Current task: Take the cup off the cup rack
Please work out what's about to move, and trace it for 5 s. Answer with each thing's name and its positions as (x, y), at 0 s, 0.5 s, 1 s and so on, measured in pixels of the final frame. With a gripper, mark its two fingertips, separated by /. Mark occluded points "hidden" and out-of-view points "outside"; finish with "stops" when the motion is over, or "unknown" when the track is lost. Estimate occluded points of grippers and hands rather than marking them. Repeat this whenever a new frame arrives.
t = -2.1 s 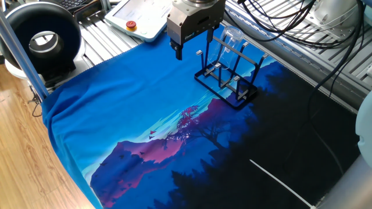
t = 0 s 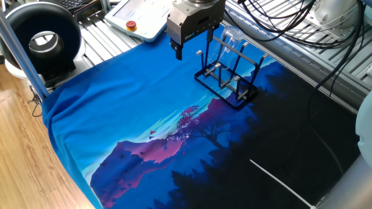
gripper: (181, 58)/(210, 42) (181, 58)/(210, 42) (181, 58)/(210, 42) (195, 51)/(197, 50) (193, 55)/(195, 54) (193, 55)/(195, 54) (196, 54)/(198, 53) (201, 54)/(203, 53) (206, 54)/(208, 53) stops

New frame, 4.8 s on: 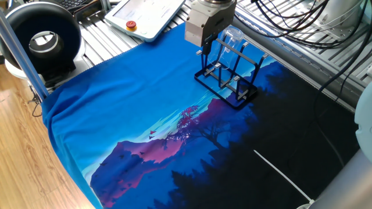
gripper: (206, 54)/(208, 53) (206, 54)/(207, 53) (206, 55)/(208, 54) (208, 57)/(210, 56) (206, 60)/(208, 59) (209, 61)/(211, 60) (201, 58)/(203, 58) (202, 48)/(203, 47) (216, 18)/(217, 18) (229, 21)/(230, 20) (231, 22)/(232, 21)

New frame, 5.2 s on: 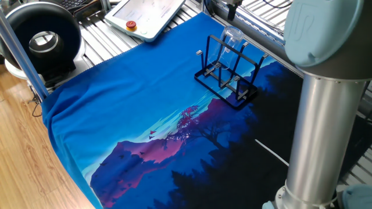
gripper: (230, 21)/(231, 21) (227, 23)/(229, 23) (231, 22)/(233, 22) (230, 16)/(234, 16) (229, 17)/(242, 16) (227, 23)/(242, 22) (223, 27)/(239, 26) (224, 29)/(239, 28) (224, 33)/(240, 32) (223, 38)/(239, 36) (227, 39)/(239, 37)

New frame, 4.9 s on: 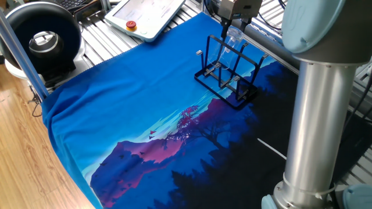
clear glass cup: (227, 48) (228, 48) (228, 48) (227, 45) (229, 41) (232, 34) (236, 27) (238, 22) (238, 22) (240, 19) (241, 18)
gripper: (224, 39)/(241, 37) (228, 39)/(240, 38) (230, 39)/(239, 38) (229, 36)/(238, 35) (232, 29)/(241, 28) (236, 21)/(245, 21) (240, 14)/(249, 13) (242, 11)/(251, 10) (242, 11)/(251, 10) (244, 7)/(253, 5) (244, 6)/(253, 4)

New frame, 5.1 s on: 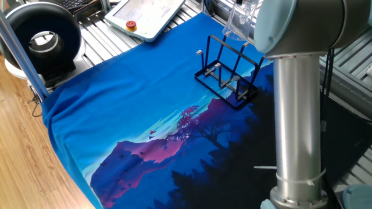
clear glass cup: (241, 17) (239, 9) (233, 10) (224, 17) (224, 19) (223, 20) (223, 20) (223, 19) (223, 17) (211, 22) (200, 28)
gripper: (243, 4)/(252, 2) outside outside (224, 7)/(236, 2) (220, 9)/(232, 5) (222, 9)/(233, 4) (226, 8)/(236, 1) (227, 6)/outside (225, 6)/outside (217, 8)/(227, 1) (203, 15)/(214, 8)

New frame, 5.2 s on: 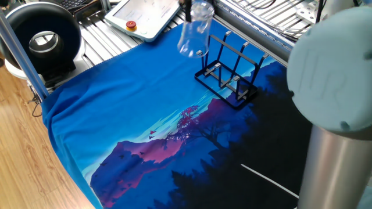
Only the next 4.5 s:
clear glass cup: (196, 30) (183, 46) (173, 64) (174, 90) (180, 96) (181, 99) (182, 102) (182, 104) (180, 107) (178, 108)
gripper: (194, 21)/(206, 15) (179, 39)/(192, 33) (171, 64)/(179, 61) (175, 82)/(181, 79) (179, 89)/(185, 85) (181, 91)/(186, 87) (179, 96)/(190, 89) (176, 99)/(192, 88) (175, 100)/(192, 89) (171, 102)/(193, 88)

